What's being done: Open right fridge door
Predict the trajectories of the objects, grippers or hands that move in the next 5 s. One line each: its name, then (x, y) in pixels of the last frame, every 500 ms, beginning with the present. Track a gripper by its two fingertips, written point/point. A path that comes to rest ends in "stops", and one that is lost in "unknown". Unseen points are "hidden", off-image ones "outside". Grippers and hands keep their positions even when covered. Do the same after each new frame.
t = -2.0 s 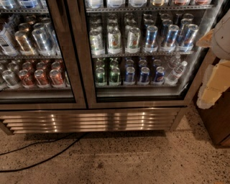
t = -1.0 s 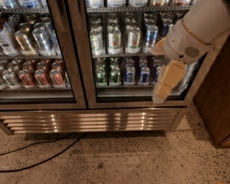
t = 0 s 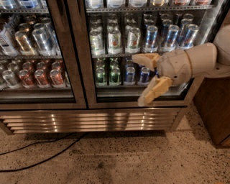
robot gripper with yellow fingers: (133, 58)/(141, 103) (140, 56)/(147, 102) (137, 57)/(146, 101) (135, 45)/(144, 94) (133, 32)/(142, 87) (134, 34)/(143, 82) (134, 35)/(143, 80) (122, 31)/(131, 77) (111, 26)/(118, 74) (110, 25)/(116, 74) (111, 21)/(114, 75)

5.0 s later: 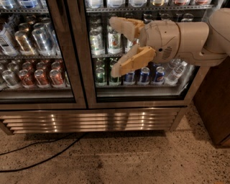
steel-framed glass fridge door: (144, 50) (155, 57) (159, 64) (169, 70) (172, 72) (172, 72) (172, 72) (172, 72) (171, 70) (170, 69) (170, 68)
robot gripper with yellow fingers: (111, 21)/(114, 75) (111, 21)/(114, 75) (111, 22)/(114, 75) (114, 20)/(114, 73) (116, 19)/(111, 66) (116, 19)/(106, 55) (116, 19)/(102, 44) (113, 21)/(104, 38) (105, 28)/(104, 38) (103, 34)/(103, 38) (104, 36)/(103, 38)

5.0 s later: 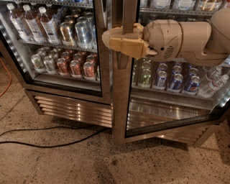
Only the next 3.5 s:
steel-framed glass fridge door: (170, 68) (152, 66) (106, 66) (77, 71) stops
robot gripper with yellow fingers: (104, 36)/(103, 38) (104, 38)/(104, 41) (101, 45)/(100, 48) (102, 49)/(101, 52) (104, 64)/(104, 67) (101, 94)/(101, 96) (93, 115)/(92, 118) (85, 128)/(85, 130)

